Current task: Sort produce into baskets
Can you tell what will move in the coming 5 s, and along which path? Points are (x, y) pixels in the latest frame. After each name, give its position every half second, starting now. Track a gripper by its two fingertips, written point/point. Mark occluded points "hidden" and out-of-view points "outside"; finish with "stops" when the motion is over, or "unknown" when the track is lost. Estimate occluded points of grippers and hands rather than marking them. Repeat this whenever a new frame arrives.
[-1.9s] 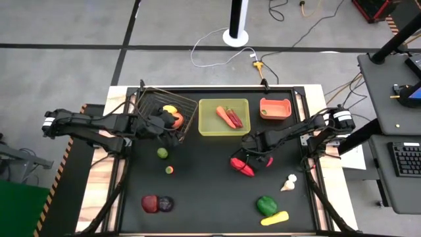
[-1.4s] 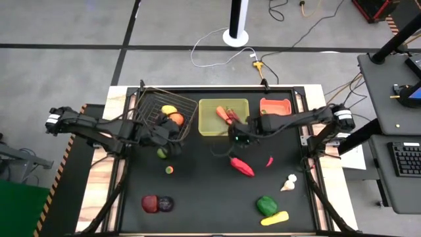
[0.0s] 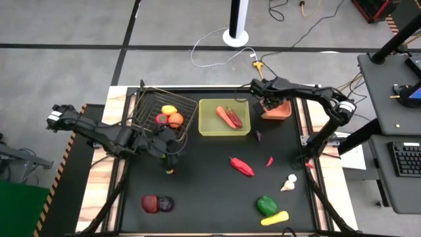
left gripper: (163, 167)/(175, 162) (163, 168)/(175, 164) (162, 172)/(174, 169) stops
right gripper: (265, 105)/(267, 109) (262, 106)/(266, 112) (249, 113)/(254, 120) (238, 139)/(244, 146) (241, 165)/(249, 172) (248, 187)/(256, 194) (267, 192)/(276, 197) (278, 189)/(288, 195) (280, 187)/(291, 193) stops

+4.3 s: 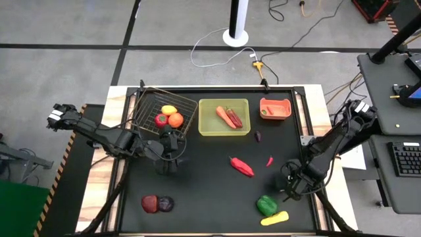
white garlic bulb: (288, 186) (287, 188) (286, 190) hidden hidden hidden hidden hidden (229, 127) stops
right gripper: (281, 186)/(291, 192) (281, 187)/(291, 193) (281, 187)/(290, 193) (270, 172)/(277, 178) (255, 153)/(261, 158) (239, 131)/(244, 138) (228, 121)/(233, 128) (226, 121)/(233, 127) (223, 123)/(233, 129) (225, 135)/(234, 142) (234, 161)/(244, 168)

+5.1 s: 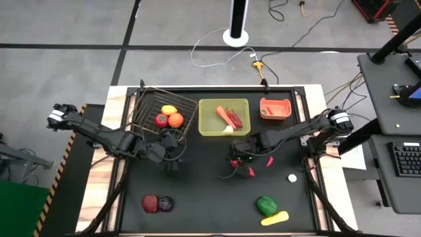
right gripper: (236, 166)/(246, 173) (254, 164)/(263, 170) (262, 160)/(272, 167) (263, 161)/(270, 167) (263, 162)/(269, 167) (264, 163)/(268, 167) (255, 160)/(259, 164) (246, 145)/(249, 149) (254, 121)/(256, 125) (265, 110)/(267, 114) (267, 107)/(269, 113)

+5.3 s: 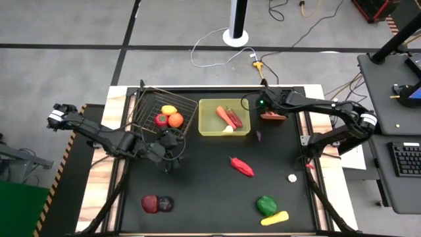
left gripper: (165, 172)/(178, 169) (163, 174)/(177, 171) (164, 176)/(177, 172) (165, 177)/(177, 172) (167, 178)/(176, 172) (168, 177)/(175, 172) (168, 179)/(174, 174) (168, 164)/(174, 159) (169, 140)/(173, 135) (169, 120)/(173, 114) (170, 118)/(174, 111)
right gripper: (266, 106)/(270, 114) (264, 106)/(266, 114) (260, 108)/(263, 117) (257, 110)/(259, 119) (254, 113)/(256, 121) (252, 115)/(254, 123) stops

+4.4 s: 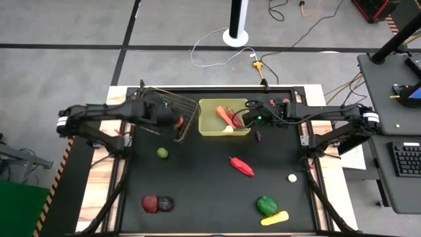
left gripper: (169, 120)/(172, 115) (170, 118)/(174, 111) (170, 116)/(176, 108) (167, 119)/(174, 108) (160, 136)/(168, 126) (156, 150)/(166, 142) (156, 156)/(168, 149) (156, 161)/(168, 155) stops
right gripper: (251, 116)/(253, 124) (251, 116)/(253, 124) (251, 116)/(253, 124) (249, 117)/(252, 126) (245, 127)/(250, 136) (241, 139)/(248, 148) (238, 150)/(247, 158) (236, 159)/(246, 167) (236, 163)/(246, 168) (236, 168)/(246, 170) (236, 169)/(245, 168)

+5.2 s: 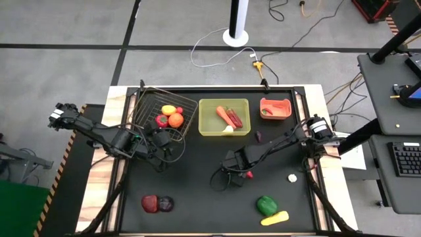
large red pepper: (241, 167) (235, 148) (228, 128) (224, 121) (221, 122) (218, 121) stops
right gripper: (236, 170)/(245, 167) (230, 150)/(238, 147) (224, 131)/(232, 127) (221, 124)/(228, 118) (221, 126)/(227, 118) (223, 130)/(230, 119) (238, 141)/(244, 131) (247, 145)/(254, 135) (252, 144)/(260, 135) (254, 141)/(262, 133) (255, 140)/(261, 134)

